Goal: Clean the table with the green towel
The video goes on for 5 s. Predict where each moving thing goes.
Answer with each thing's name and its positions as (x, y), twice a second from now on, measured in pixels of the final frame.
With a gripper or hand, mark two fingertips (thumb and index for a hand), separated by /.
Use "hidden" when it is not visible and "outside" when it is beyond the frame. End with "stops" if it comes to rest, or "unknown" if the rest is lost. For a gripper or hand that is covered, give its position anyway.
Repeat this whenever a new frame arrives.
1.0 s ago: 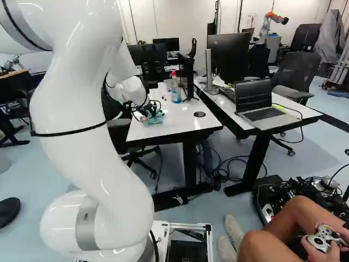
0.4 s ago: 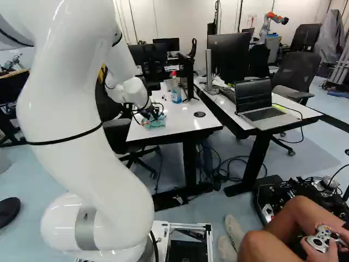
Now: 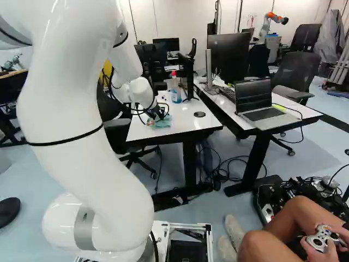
green towel: (160, 121) (162, 120) (159, 120) (156, 120) (154, 121) (155, 121) (159, 120) (168, 119) (176, 118) (185, 118) (193, 116)
hand on the left: (330, 240)/(308, 237) (329, 239)/(308, 237) (329, 240)/(308, 237) (330, 240)/(308, 237) (329, 240)/(308, 237) (330, 239)/(308, 237) (326, 240)/(307, 239) (308, 250)/(303, 249) (298, 255)/(300, 255) outside outside
hand on the right: (329, 228)/(316, 225) (331, 233)/(317, 225) (331, 234)/(318, 225) (331, 233)/(317, 225) (330, 232)/(316, 225) (329, 231)/(316, 225) (329, 234)/(315, 227) (327, 244)/(311, 235) (326, 255)/(304, 248) outside outside
robot's right gripper: (161, 120)/(164, 120) (160, 118)/(164, 118) (159, 116)/(163, 116) (157, 117)/(160, 117) (155, 118)/(159, 118) (155, 118)/(158, 118) (159, 117)/(163, 117) (168, 116)/(172, 116) (177, 116)/(181, 116) (186, 115)/(189, 116) (194, 113)/(198, 114)

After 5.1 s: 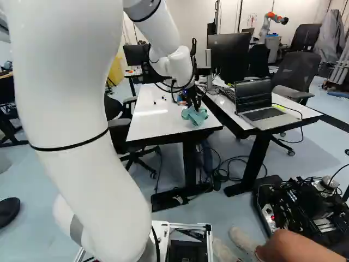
green towel: (195, 115) (201, 112) (204, 112) (204, 114) (203, 117) stops
robot's right gripper: (196, 113)/(199, 113) (202, 110)/(205, 110) (205, 109)/(209, 110) (198, 106)/(216, 109) (196, 106)/(218, 109) (196, 106)/(217, 109) (192, 106)/(213, 110) (186, 108)/(207, 111) (177, 111)/(198, 113) (167, 115)/(188, 116) (158, 119)/(181, 120)

